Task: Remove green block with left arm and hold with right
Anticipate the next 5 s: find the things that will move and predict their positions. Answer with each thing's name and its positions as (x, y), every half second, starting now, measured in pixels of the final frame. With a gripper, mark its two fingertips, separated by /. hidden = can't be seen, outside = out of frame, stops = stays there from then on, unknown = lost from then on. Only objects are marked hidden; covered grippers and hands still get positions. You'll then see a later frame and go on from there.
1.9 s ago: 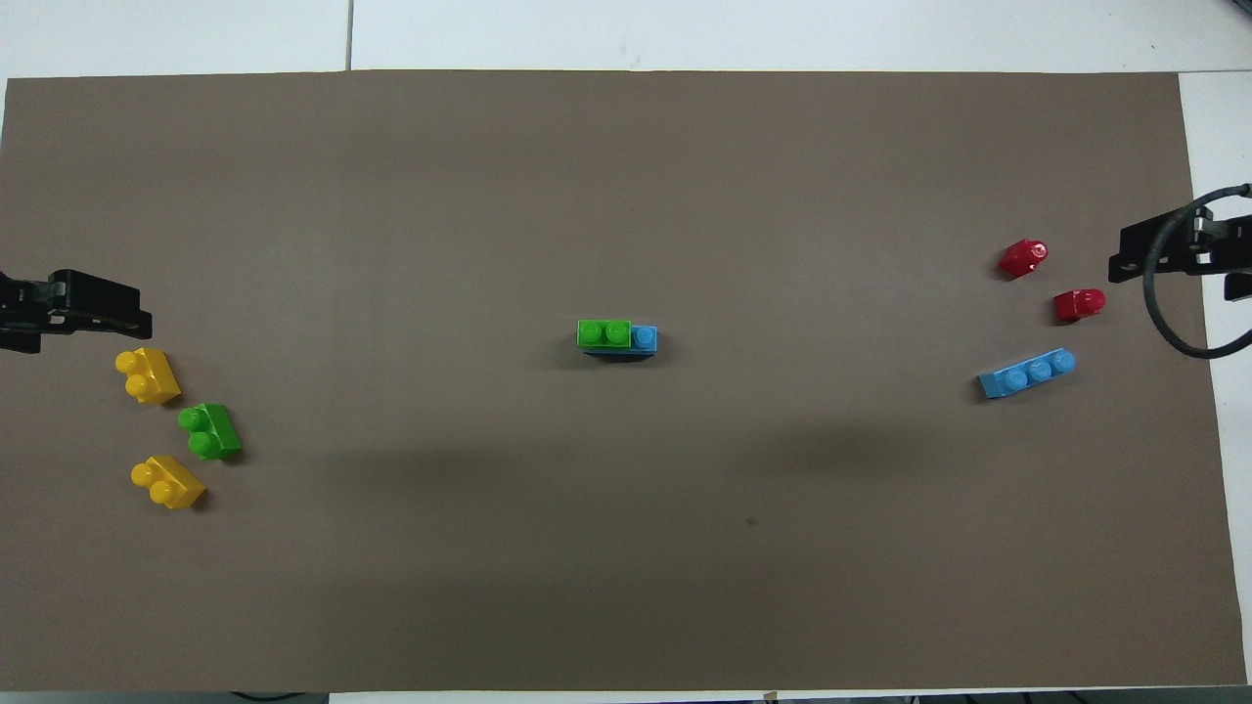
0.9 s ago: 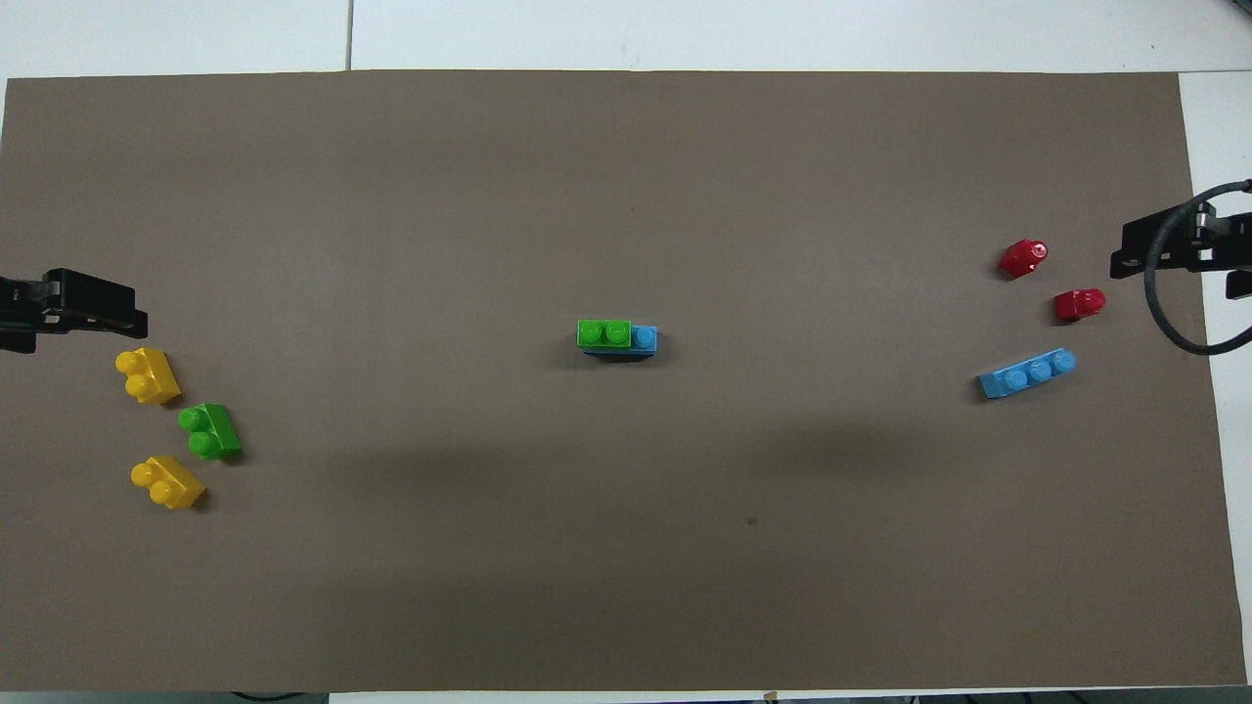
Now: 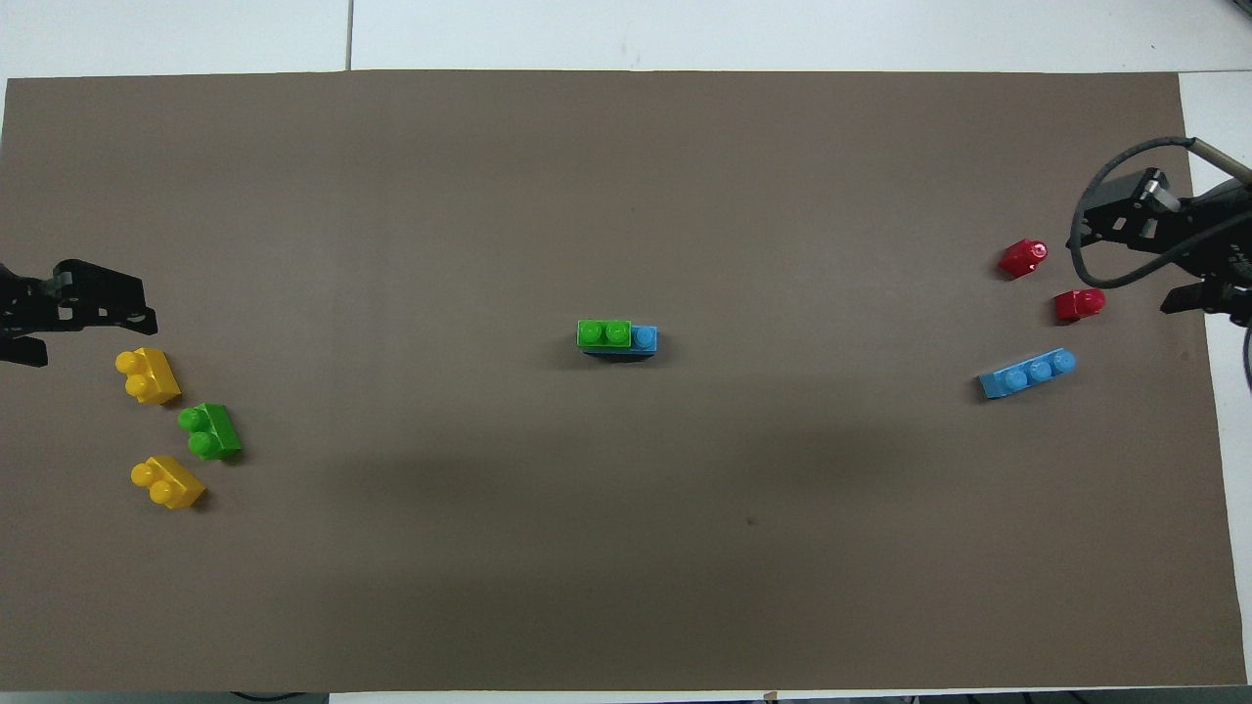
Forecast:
robot's left gripper: (143, 322)/(39, 353) (201, 313)/(117, 383) (293, 306)/(241, 395) (400, 329)/(383, 425) (468, 324)/(470, 413) (508, 318)/(514, 397) (537, 312)/(547, 388) (566, 298)/(580, 369) (574, 298)/(592, 367) stops
robot's right gripper: (1165, 299)/(1077, 240) (1040, 325)/(999, 232) (920, 351)/(901, 259) (835, 354)/(820, 273) (763, 343)/(755, 265) (725, 351)/(719, 275) (681, 353)/(680, 281) (656, 357)/(656, 287) (647, 360)/(648, 292) (642, 355)/(643, 300) (640, 340)/(640, 315)

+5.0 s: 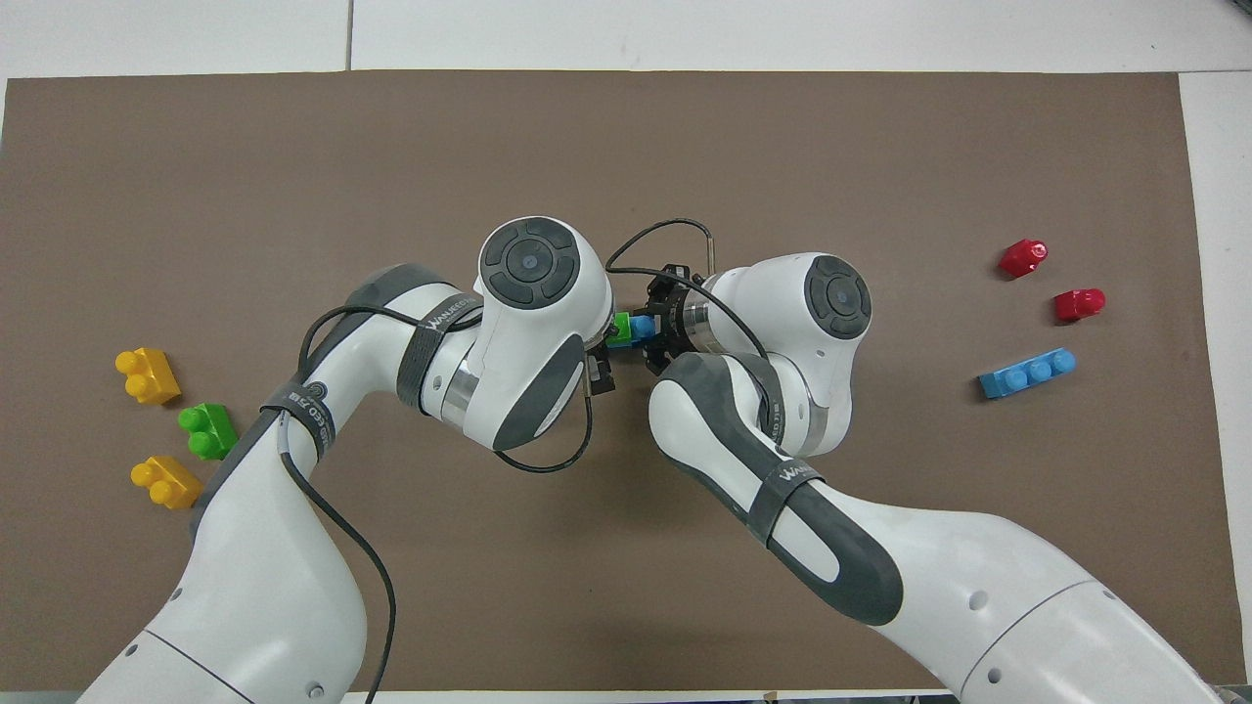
green block: (604, 329) (608, 319) (608, 319) (608, 319) (593, 307) (554, 308) (457, 315) (328, 305) (235, 287) (199, 290) (197, 304)
long blue block: (618, 334) (620, 325) (620, 325) (620, 325) (620, 323) (638, 312) (717, 266) (835, 255) (934, 276) (970, 304) (971, 312)
robot's left gripper: (580, 298)/(598, 366) (586, 301)/(604, 368) (586, 305)/(593, 334) (586, 306)/(593, 333) (574, 299)/(581, 326) (540, 301)/(548, 329) (437, 306)/(438, 336) (309, 289)/(299, 318) (218, 262)/(203, 288) (180, 262)/(162, 284) (188, 278)/(171, 299)
robot's right gripper: (639, 340)/(640, 315) (639, 333)/(640, 309) (639, 335)/(641, 310) (639, 335)/(641, 310) (639, 333)/(641, 308) (642, 328)/(644, 304) (717, 277)/(718, 250) (854, 266)/(850, 238) (965, 290)/(959, 263) (990, 317)/(983, 292) (989, 317)/(984, 293)

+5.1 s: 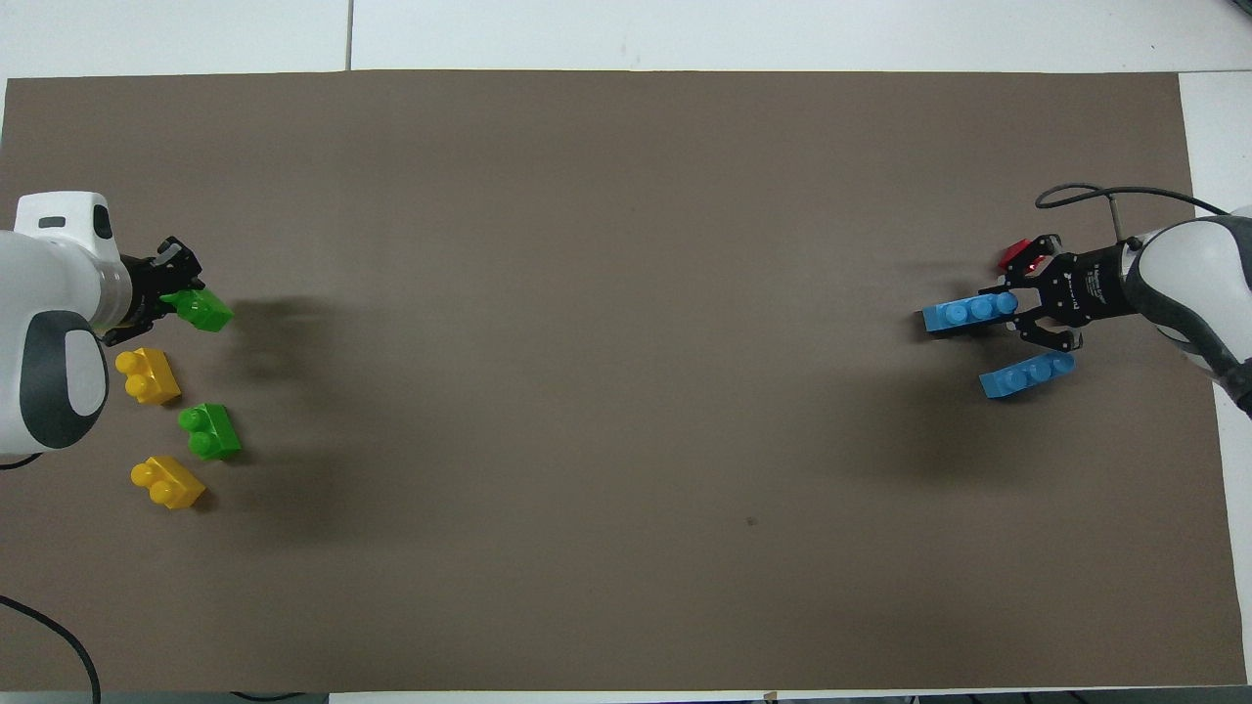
green block: (198, 307) (217, 317) stops
robot's left gripper: (189, 281)/(171, 301) (212, 293)/(194, 313) (218, 293)/(200, 313) (219, 293)/(201, 312) (225, 282)/(189, 320) (216, 262)/(164, 312) (195, 241)/(123, 285) (173, 247)/(77, 268) (143, 275)/(35, 285) (147, 301)/(39, 313) (136, 342)/(25, 356)
robot's right gripper: (989, 318)/(983, 294) (988, 321)/(983, 297) (988, 320)/(983, 296) (993, 333)/(981, 279) (1018, 316)/(1006, 250) (1096, 292)/(1065, 219) (1157, 269)/(1093, 208) (1203, 292)/(1107, 258) (1235, 308)/(1127, 298) (1211, 308)/(1101, 304) (1210, 314)/(1100, 313)

